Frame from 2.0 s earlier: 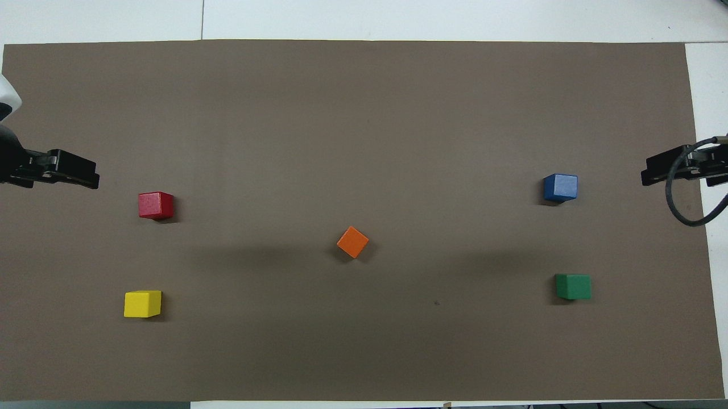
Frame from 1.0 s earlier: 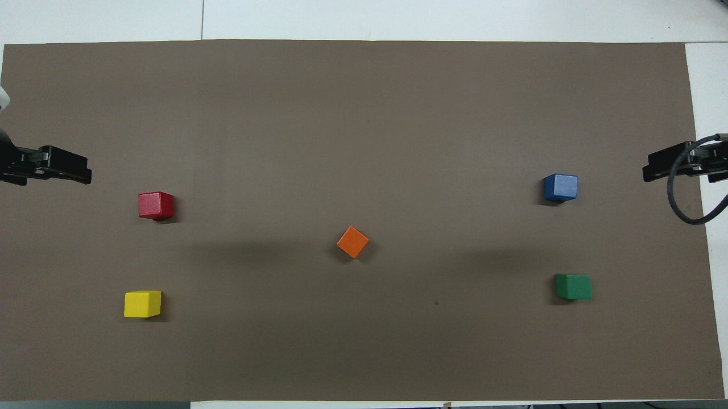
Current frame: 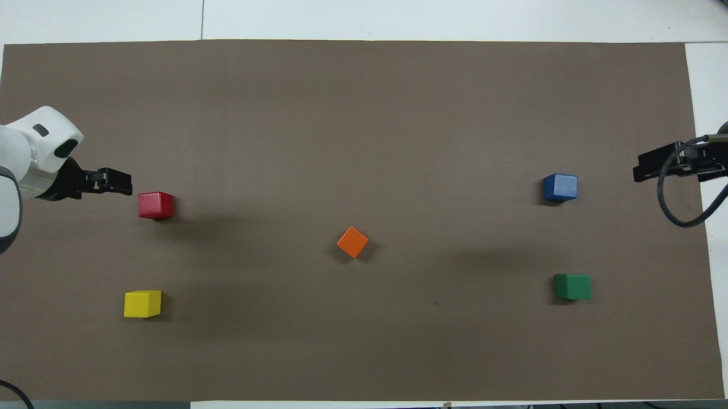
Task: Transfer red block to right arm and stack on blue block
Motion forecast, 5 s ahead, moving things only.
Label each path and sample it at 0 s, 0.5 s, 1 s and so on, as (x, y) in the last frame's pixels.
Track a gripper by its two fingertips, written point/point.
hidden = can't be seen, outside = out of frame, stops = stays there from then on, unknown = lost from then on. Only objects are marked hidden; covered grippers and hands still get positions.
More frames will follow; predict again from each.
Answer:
red block: (156, 206) (156, 206) (156, 206) (156, 206) (149, 196) (186, 186) (255, 189) (323, 193) (367, 199) (386, 206) (395, 211)
robot's left gripper: (137, 190)/(91, 194) (156, 196)/(113, 201) (173, 202)/(132, 206) (173, 207)/(145, 210) (165, 192)/(144, 203) (201, 172)/(190, 198) (266, 173)/(263, 208) (345, 171)/(349, 205) (383, 181)/(393, 214) (392, 184)/(405, 216) (401, 189)/(412, 221)
robot's right gripper: (699, 174)/(639, 174) (675, 179)/(620, 178) (596, 175)/(569, 171) (540, 177)/(542, 167) (495, 185)/(520, 171) (458, 184)/(492, 169) (427, 190)/(460, 175) (408, 196)/(439, 184) (383, 199)/(410, 188) stops

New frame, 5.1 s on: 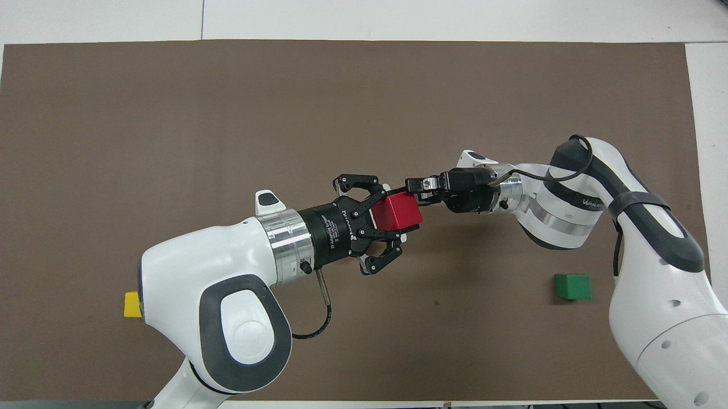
red block: (397, 211) (401, 208) (405, 201) (404, 197) (403, 195) (403, 189) (406, 177) (429, 142) (488, 128) (540, 136) (566, 158)
robot's left gripper: (403, 190)/(414, 222) (407, 186)/(417, 218) (412, 177)/(423, 208) (410, 175)/(421, 205) (406, 168)/(421, 209) (359, 130)/(379, 184) (271, 124)/(282, 180) (218, 161)/(212, 213) (177, 189)/(147, 223) (149, 206)/(101, 215) (127, 188)/(73, 193)
robot's right gripper: (381, 196)/(406, 185) (381, 195)/(406, 184) (380, 192)/(403, 182) (381, 187)/(395, 180) (380, 185)/(394, 178) (380, 179)/(393, 172) (383, 161)/(393, 151) (406, 134)/(405, 118) (486, 119)/(472, 107) (562, 127)/(536, 123) (581, 150)/(554, 148)

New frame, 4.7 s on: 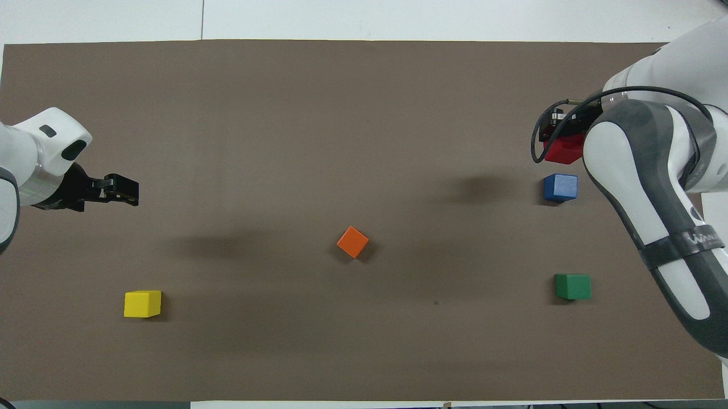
red block: (564, 147) (567, 167) (576, 177) stops
robot's left gripper: (133, 200)/(82, 206) (127, 187)/(74, 192) (127, 192)/(72, 196) (114, 182)/(57, 187) (122, 185)/(65, 189) (117, 186)/(59, 190) (113, 181)/(54, 186) stops
robot's right gripper: (570, 138)/(543, 135) (578, 160)/(552, 157) (584, 169)/(558, 166) (589, 176)/(564, 171) (583, 174)/(559, 170) (582, 173)/(557, 169) (584, 174)/(555, 169) (591, 174)/(550, 167) (605, 166)/(559, 159) (642, 170)/(588, 166) (677, 186)/(619, 187)

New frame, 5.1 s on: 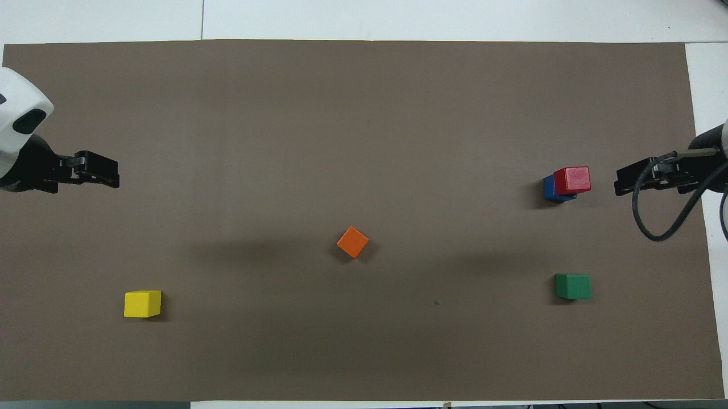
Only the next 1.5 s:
robot's right gripper: (679, 187)/(620, 188) (682, 186)/(623, 187) (690, 182)/(630, 182) (698, 179)/(636, 180)

